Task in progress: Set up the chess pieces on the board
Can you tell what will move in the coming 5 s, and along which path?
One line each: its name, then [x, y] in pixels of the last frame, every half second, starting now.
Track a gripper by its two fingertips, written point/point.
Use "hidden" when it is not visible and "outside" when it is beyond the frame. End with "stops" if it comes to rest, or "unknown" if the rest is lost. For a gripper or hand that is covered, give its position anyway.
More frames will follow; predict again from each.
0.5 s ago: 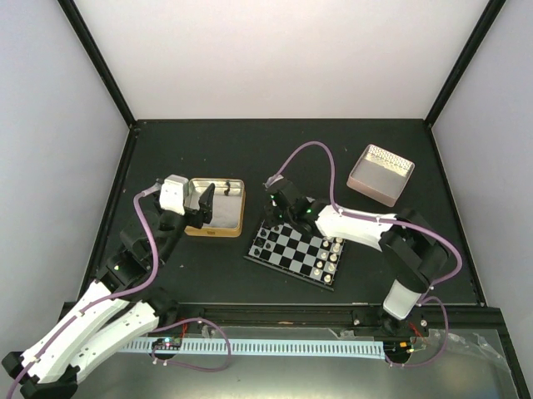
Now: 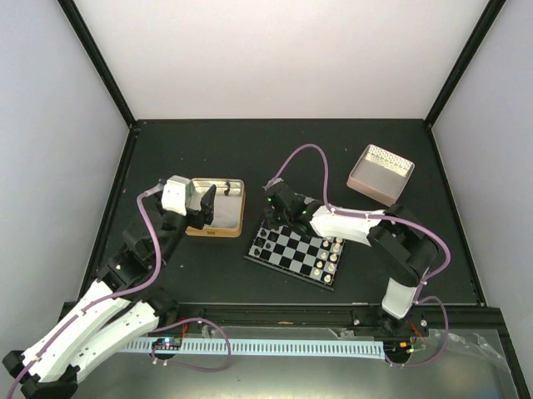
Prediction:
black chess piece: [227, 189] [227, 189] [227, 189] [227, 189] hidden hidden hidden hidden hidden hidden [259, 196]
left gripper: [216, 185]/[212, 197] [217, 186]/[213, 197] [219, 186]/[215, 198] [227, 188]/[221, 193] [233, 190]/[226, 191] [234, 190]/[227, 192] [234, 189]/[228, 192] [236, 188]/[230, 191] [235, 189]/[229, 192] [239, 191]/[235, 194] [257, 196]/[257, 199]
right gripper: [268, 227]/[274, 229] [268, 226]/[274, 228] [267, 224]/[273, 227] [270, 216]/[276, 219] [278, 213]/[283, 217] [285, 215]/[290, 220] [287, 215]/[291, 220] [287, 215]/[291, 220] [286, 210]/[290, 218] [278, 200]/[283, 211] [260, 193]/[264, 201]

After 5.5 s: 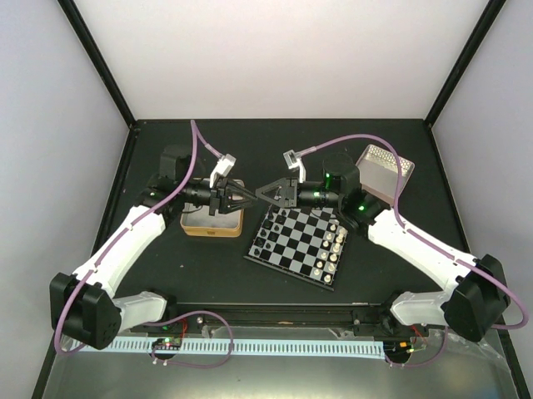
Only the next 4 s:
black chess piece: [257, 196] [257, 194] hidden hidden hidden hidden hidden hidden [265, 255]
left gripper: [257, 197]/[257, 200] [258, 193]/[256, 205] [241, 187]/[237, 199] [226, 182]/[222, 194] [226, 182]/[222, 193] [227, 182]/[222, 193] [226, 183]/[222, 193] [220, 187]/[219, 193] [214, 190]/[216, 195]
right gripper: [256, 191]/[257, 195] [257, 191]/[258, 195] [266, 223]/[269, 226] [272, 251]/[277, 255] [264, 263]/[269, 267] [262, 265]/[267, 270] [271, 260]/[275, 265] [310, 230]/[309, 241] [336, 215]/[335, 230]

